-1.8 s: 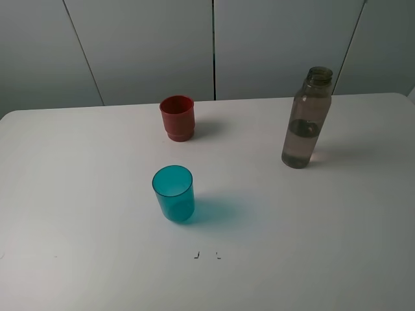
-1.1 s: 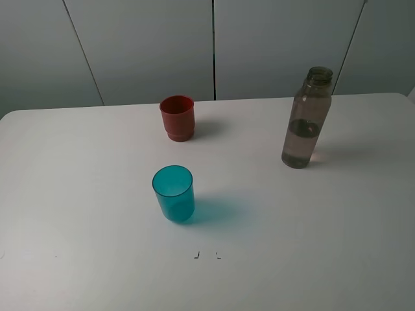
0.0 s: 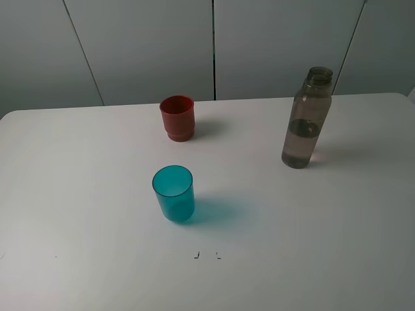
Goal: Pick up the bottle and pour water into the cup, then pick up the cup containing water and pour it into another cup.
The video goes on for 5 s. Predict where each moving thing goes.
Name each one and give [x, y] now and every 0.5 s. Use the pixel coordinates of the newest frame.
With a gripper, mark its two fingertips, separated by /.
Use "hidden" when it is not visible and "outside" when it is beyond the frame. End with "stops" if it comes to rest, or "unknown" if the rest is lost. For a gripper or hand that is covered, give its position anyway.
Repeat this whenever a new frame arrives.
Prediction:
black two-finger gripper: outside outside outside [325, 153]/[346, 138] [319, 163]/[342, 150] [308, 171]/[335, 162] [287, 152]/[320, 151] [287, 136]/[320, 135] [279, 121]/[313, 120] [276, 121]/[310, 119] [280, 119]/[308, 118]

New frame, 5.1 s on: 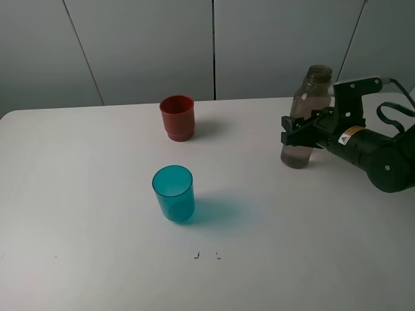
smoky transparent bottle: [306, 118] [303, 102] [269, 87] [232, 94] [223, 110] [218, 118] [216, 120] [214, 122] [212, 123] [211, 122] [210, 120]
black two-finger gripper: [281, 119]/[307, 117] [276, 107]/[304, 103] [245, 99]/[270, 88] [213, 110]/[233, 91] [209, 127]/[221, 101] [208, 135]/[214, 106] [207, 138]/[211, 108] [207, 139]/[209, 109] [207, 140]/[207, 110] [207, 139]/[205, 109] [207, 137]/[203, 107]

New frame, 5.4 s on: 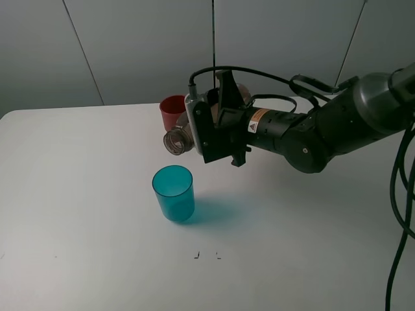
smoky transparent bottle: [209, 118] [207, 119] [205, 118] [204, 116] [203, 114] [204, 111] [206, 110] stops
black two-finger gripper: [207, 135]/[202, 106] [207, 136]/[199, 107] [207, 136]/[196, 107] [207, 133]/[194, 105] [206, 131]/[193, 103] [208, 128]/[194, 100] [209, 127]/[195, 100] stops

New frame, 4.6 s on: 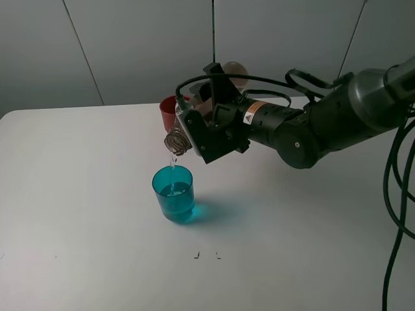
smoky transparent bottle: [207, 108] [206, 108] [205, 108] [205, 108] [204, 110] [202, 113] [219, 96] [267, 82] [309, 77] [333, 81] [328, 90]
black two-finger gripper: [211, 125]/[196, 98] [211, 125]/[194, 99] [211, 125]/[193, 99] [211, 125]/[193, 99] [205, 128]/[195, 99] [196, 130]/[199, 101] [200, 111]/[220, 91] [243, 86]/[272, 82] [284, 79]/[310, 78] [308, 82]/[333, 82] [305, 91]/[329, 89]

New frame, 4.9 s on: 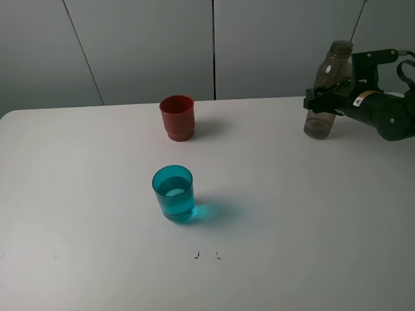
black two-finger gripper: [305, 91]/[329, 89] [303, 90]/[327, 86] [304, 88]/[329, 87] [301, 92]/[329, 92] [301, 103]/[331, 102] [294, 136]/[320, 122] [278, 181]/[300, 148] [263, 202]/[277, 160] [241, 198]/[256, 157] [223, 194]/[232, 152] [213, 202]/[220, 158]

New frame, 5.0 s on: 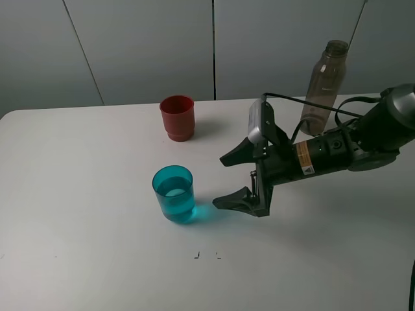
black two-finger gripper: [212, 202]/[219, 159] [196, 202]/[201, 158] [190, 205]/[194, 159] [183, 207]/[187, 161] [174, 207]/[179, 161] [167, 207]/[174, 160] [162, 207]/[171, 161] [158, 209]/[168, 162] [154, 212]/[164, 166] [156, 212]/[165, 167] [157, 205]/[166, 172]

